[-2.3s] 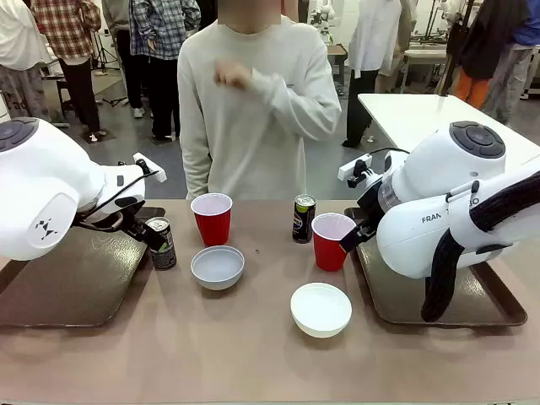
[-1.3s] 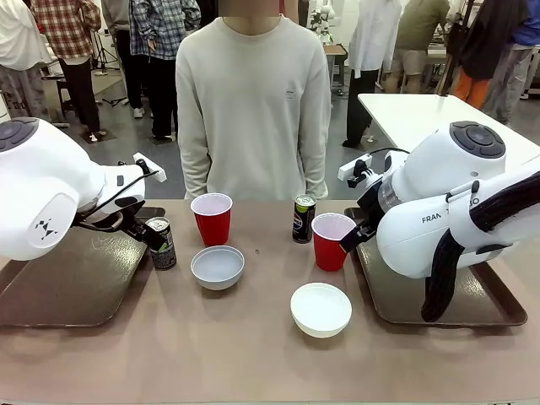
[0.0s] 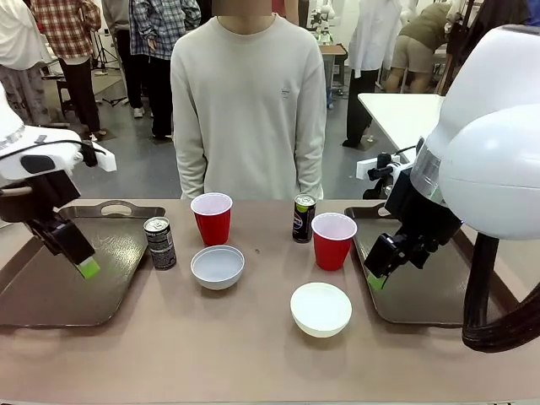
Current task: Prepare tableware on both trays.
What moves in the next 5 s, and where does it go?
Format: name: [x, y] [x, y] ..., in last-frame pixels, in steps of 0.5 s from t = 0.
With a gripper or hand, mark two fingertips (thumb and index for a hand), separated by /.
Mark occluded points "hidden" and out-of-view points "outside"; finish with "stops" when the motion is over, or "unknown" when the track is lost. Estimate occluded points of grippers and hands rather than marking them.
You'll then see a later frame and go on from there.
hand on the right: outside outside outside outside outside outside outside outside [298, 166]/[299, 177] [291, 209]/[303, 223] [288, 209]/[294, 219]
robot's left gripper: [93, 274]/[66, 253] [90, 274]/[63, 253] [46, 247]/[40, 247] outside/[5, 253] outside outside outside outside outside outside [59, 207]/[28, 231]
robot's right gripper: [413, 266]/[374, 284] [409, 272]/[372, 287] [428, 247]/[411, 231] [474, 248]/[466, 219] [487, 255]/[474, 226] stops

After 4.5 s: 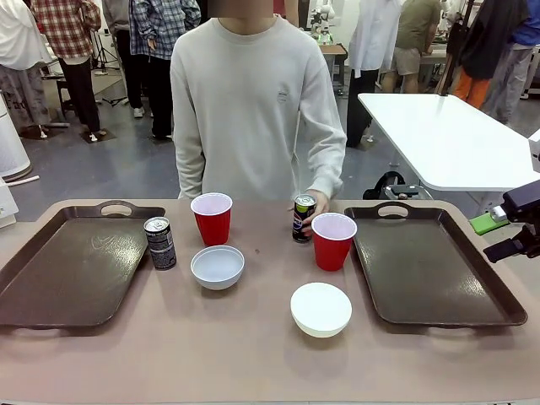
black Pepsi can: [304, 219] [298, 214] [246, 110] [253, 100] [370, 156] [419, 204] [424, 213] stops
pale grey bowl: [218, 267] [218, 267] [218, 267] [218, 267] [218, 267] [218, 267] [218, 267] [218, 267] [218, 267] [218, 268] [187, 272]
hand on the right: [291, 209]/[303, 223] [288, 209]/[294, 219] [231, 107]/[235, 119] [243, 94]/[242, 98] [359, 149]/[369, 151] [412, 209]/[430, 207] [389, 202]/[404, 193] outside outside outside outside
robot's left gripper: outside [59, 207]/[28, 231] [145, 220]/[99, 226] [158, 224]/[113, 225] [170, 233]/[124, 233] [208, 251]/[167, 253] [213, 270]/[178, 273] [209, 271]/[186, 273] [202, 271]/[191, 272] [197, 268]/[197, 268] [173, 271]/[171, 271]

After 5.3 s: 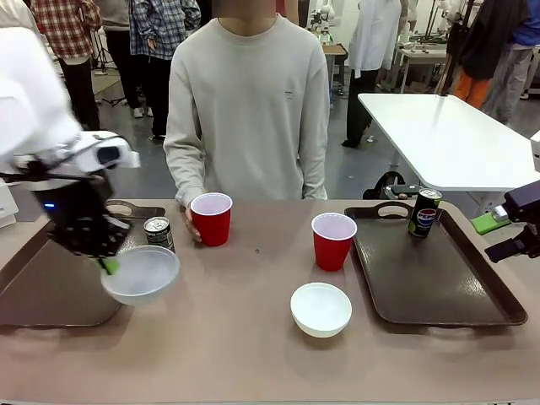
red plastic cup: [213, 219] [213, 217] [142, 181] [76, 228] [76, 235] stops
pale grey bowl: [140, 275] [119, 256] [92, 246] [71, 262] [63, 299] [72, 293] [81, 288] [85, 286] [83, 287] stops
hand on the left: [221, 213]/[192, 222] [226, 211]/[199, 223] [164, 168]/[125, 182] [102, 226]/[64, 224] [111, 231]/[67, 224] outside outside outside outside outside outside
robot's left gripper: [117, 270]/[115, 270] [91, 252]/[90, 251] [62, 240]/[60, 240] [48, 262]/[46, 261] [38, 284]/[37, 284] [54, 267]/[53, 267] [58, 275]/[56, 275] [71, 281]/[41, 283] [66, 277]/[41, 277] [71, 258]/[33, 256] [64, 246]/[26, 245]

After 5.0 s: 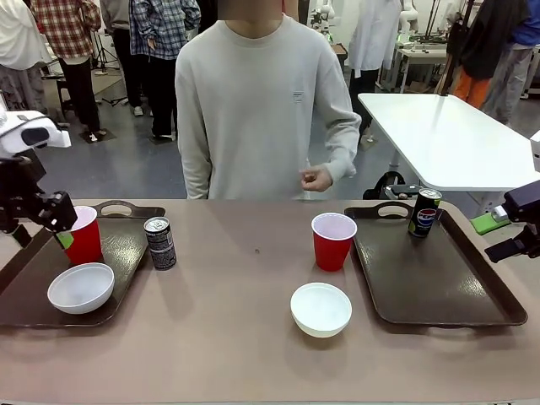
red plastic cup: [333, 241] [333, 241] [327, 236] [300, 185] [245, 70] [245, 65] [310, 132] [374, 200] [413, 240] hidden hidden
hand on the right: [300, 171]/[303, 183] [315, 203]/[360, 233] [311, 223]/[343, 246] [283, 179]/[316, 197] [223, 85]/[271, 81] [223, 78]/[270, 75] [286, 138]/[329, 138] [350, 199]/[389, 202] [388, 235]/[424, 240] outside outside
robot's left gripper: [64, 246]/[26, 245] [58, 208]/[43, 225] [59, 190]/[59, 217] [43, 185]/[46, 213] stops
robot's right gripper: [488, 256]/[475, 228] [509, 264]/[482, 236] [496, 290]/[441, 277] [439, 270]/[384, 262] [436, 268]/[382, 260] [396, 263]/[347, 264] [384, 261]/[339, 264] [399, 277]/[350, 283] [417, 290]/[363, 300] [405, 288]/[352, 296] [376, 294]/[329, 301]

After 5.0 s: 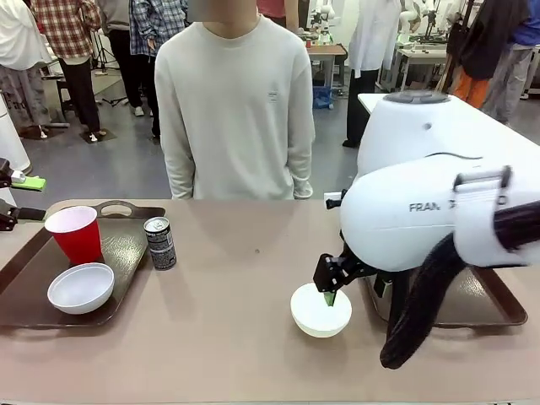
black can with white text: [160, 244] [160, 244] [160, 244] [160, 244] [160, 244] [160, 244] [160, 244] [160, 244] [163, 240] [138, 212] [121, 220]
white bowl: [321, 310] [320, 309] [319, 308] [318, 308] [312, 297] [343, 275] [400, 251] [429, 249] [427, 251] [436, 266] [429, 289]
hand on the left: outside outside outside outside [201, 211]/[190, 219] [189, 211]/[169, 221] [170, 211]/[135, 223] [171, 232]/[148, 235] [173, 227]/[151, 231] [148, 196]/[126, 201] [129, 208]/[107, 211]
robot's right gripper: [376, 294]/[329, 301] [357, 299]/[329, 303] [354, 303]/[334, 305] [343, 303]/[342, 303] [332, 296]/[330, 296] [367, 262]/[365, 262] [427, 251]/[425, 251] [457, 251]/[455, 250] [455, 253]/[453, 253] [462, 265]/[460, 265] [462, 286]/[443, 285]

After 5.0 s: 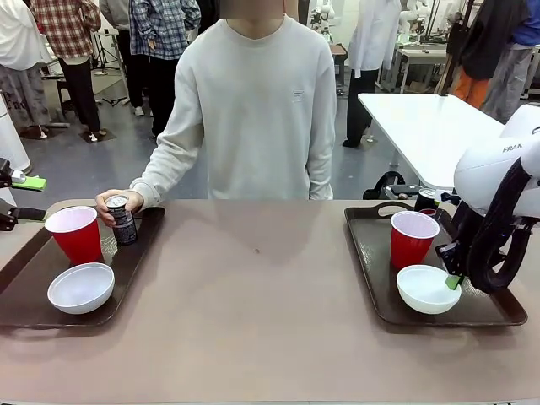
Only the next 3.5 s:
hand on the left: [129, 208]/[107, 211] [133, 203]/[107, 204] [135, 201]/[122, 197] outside outside outside outside outside
robot's right gripper: [462, 286]/[443, 285] [468, 271]/[445, 271] [493, 269]/[452, 266] [503, 269]/[455, 265] [502, 269]/[455, 265] [496, 253]/[454, 237] [495, 215]/[487, 168] [511, 251]/[502, 205]

